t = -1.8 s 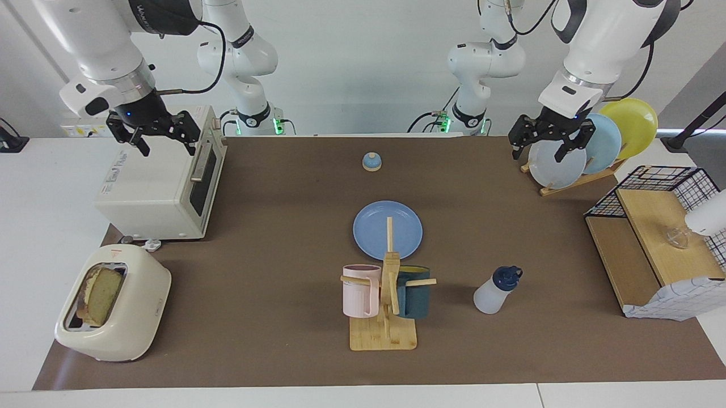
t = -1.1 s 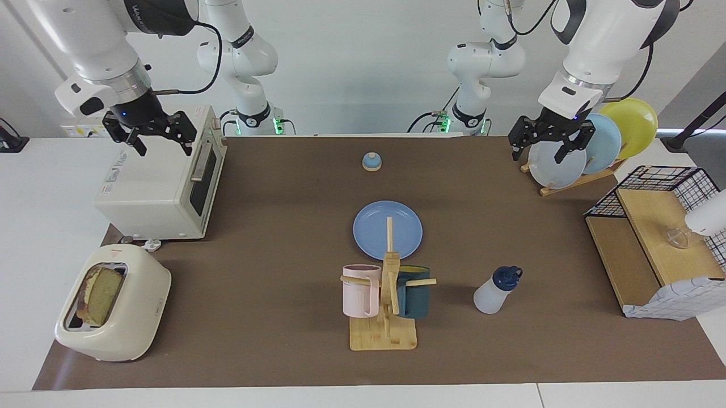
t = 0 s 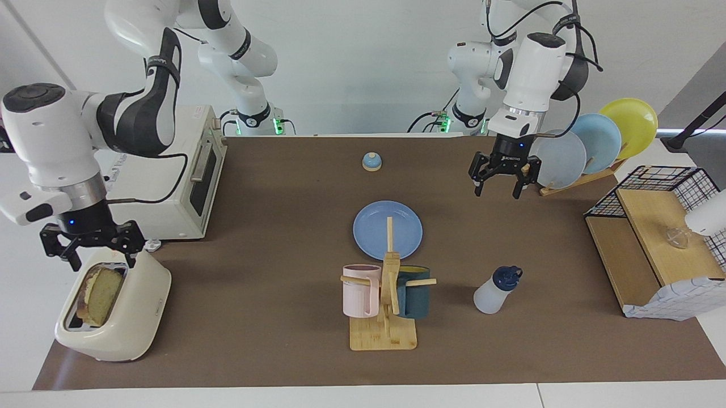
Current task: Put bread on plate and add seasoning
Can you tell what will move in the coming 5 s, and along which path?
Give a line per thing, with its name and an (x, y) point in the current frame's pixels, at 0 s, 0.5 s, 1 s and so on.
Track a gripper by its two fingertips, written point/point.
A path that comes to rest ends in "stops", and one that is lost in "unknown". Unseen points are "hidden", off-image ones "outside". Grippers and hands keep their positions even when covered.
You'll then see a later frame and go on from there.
slice of bread: (100, 298) (100, 298) (100, 298) (100, 299) (103, 297) (112, 277) (168, 234) (279, 199) (358, 192) (398, 202) (397, 213)
robot's left gripper: (481, 195)/(516, 197) (471, 211)/(504, 214) (466, 230)/(499, 233) (462, 244)/(494, 247) (462, 255)/(494, 258) (465, 267)/(498, 267) (474, 275)/(506, 274) (473, 285)/(506, 283) (480, 290)/(513, 288) stops
robot's right gripper: (79, 267)/(130, 265) (58, 276)/(107, 274) (80, 280)/(108, 278) (77, 288)/(103, 285) (93, 288)/(99, 288) (96, 260)/(101, 260) (164, 206)/(169, 205) (266, 181)/(269, 180) (348, 172)/(351, 171) (394, 192)/(396, 191) (391, 199)/(393, 198)

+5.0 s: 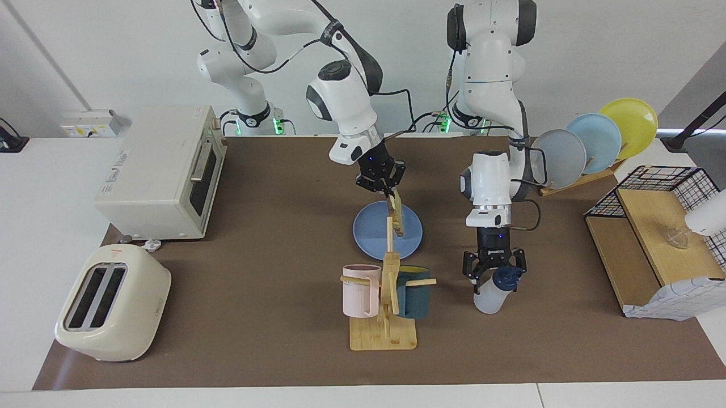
slice of bread: (397, 213) (393, 219) (390, 223) (388, 223) (383, 224) (377, 227) stops
seasoning bottle with blue cap: (496, 291) (496, 291) (496, 291) (497, 291) (500, 292) (503, 296) (515, 290) (521, 275) (515, 257) (503, 232) (483, 195)
robot's left gripper: (480, 294)/(513, 291) (487, 300)/(521, 296) (485, 300)/(519, 297) (487, 302)/(516, 300) (493, 304)/(511, 303) (497, 306)/(512, 305) (510, 307)/(526, 306) (511, 283)/(528, 285) (503, 266)/(520, 269) (493, 242)/(508, 248) (473, 198)/(484, 208)
robot's right gripper: (391, 199)/(393, 198) (386, 206)/(388, 206) (382, 209)/(384, 208) (373, 212)/(375, 211) (366, 216)/(368, 215) (358, 218)/(367, 216) (345, 218)/(375, 210) (341, 215)/(373, 207) (321, 194)/(356, 188) (291, 168)/(327, 165) (287, 162)/(322, 160)

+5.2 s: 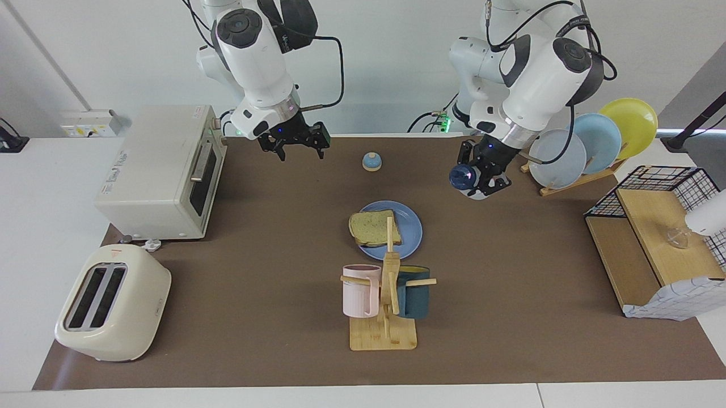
seasoning bottle with blue cap: (471, 180) (455, 155) (452, 140) (444, 137) stops
robot's left gripper: (462, 184)/(471, 194) (448, 155)/(453, 167) (445, 141)/(449, 153) (437, 137)/(440, 149) stops
robot's right gripper: (286, 159)/(321, 157) (283, 159)/(317, 158) (305, 139)/(341, 134) (355, 123)/(390, 113) (383, 127)/(410, 116) (398, 126)/(422, 114) (399, 124)/(422, 112) (409, 131)/(428, 121) (411, 131)/(429, 121) (419, 127)/(425, 124) (420, 127)/(424, 124)

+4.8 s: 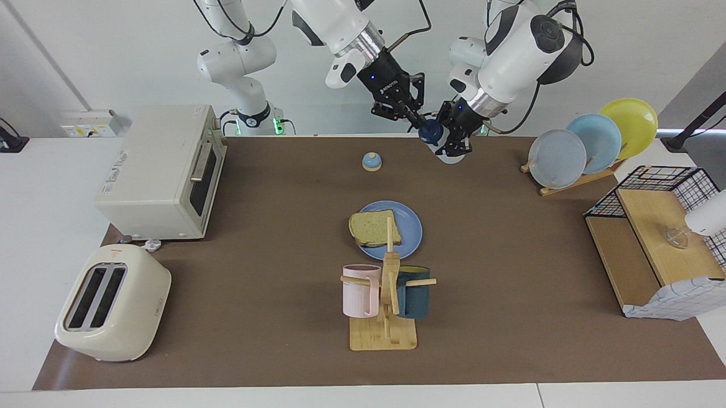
robot's right gripper: (420, 127)/(424, 124) (420, 127)/(424, 124) (420, 126)/(424, 124) (418, 128)/(423, 126) (420, 128)/(424, 126) (418, 130)/(422, 128) (413, 135)/(417, 132) (407, 141)/(411, 138) (387, 148)/(413, 136) (312, 166)/(349, 158) (237, 164)/(277, 164)

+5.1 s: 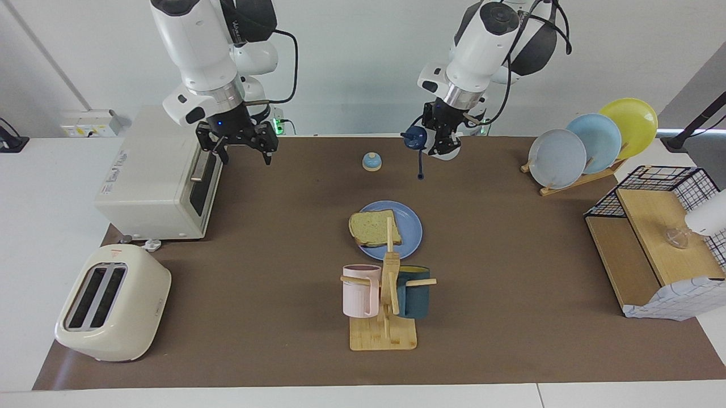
seasoning bottle with blue cap: (433, 143) (437, 147) (436, 154) (433, 162) (430, 170) (429, 178) (429, 186) (436, 186) (438, 187) (445, 196) (442, 194)
robot's left gripper: (427, 145)/(432, 154) (433, 150)/(439, 159) (435, 158)/(440, 166) (433, 166)/(437, 174) (433, 173)/(436, 181) (428, 187)/(432, 195) (433, 189)/(436, 196) (442, 187)/(445, 195) (442, 188)/(445, 196) (450, 197)/(453, 205) (448, 197)/(451, 205)
robot's right gripper: (228, 162)/(267, 163) (187, 159)/(227, 160) (200, 158)/(240, 157) (194, 157)/(235, 157) (186, 158)/(226, 158) (153, 162)/(195, 160) stops

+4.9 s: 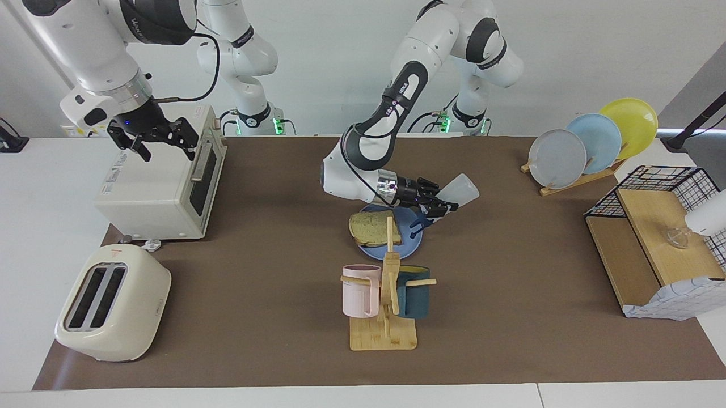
seasoning bottle with blue cap: (449, 199) (421, 181) (418, 173) (446, 197) (438, 195) (417, 179) (431, 187) (456, 205) (467, 199) (485, 187) (509, 185)
robot's left gripper: (454, 200)/(457, 208) (426, 181)/(428, 188) (423, 173)/(425, 180) (454, 200)/(458, 207) (447, 199)/(450, 207) (416, 175)/(418, 182) (434, 186)/(437, 193) (466, 211)/(471, 219) (469, 204)/(475, 210) (489, 186)/(499, 191) (506, 188)/(519, 193)

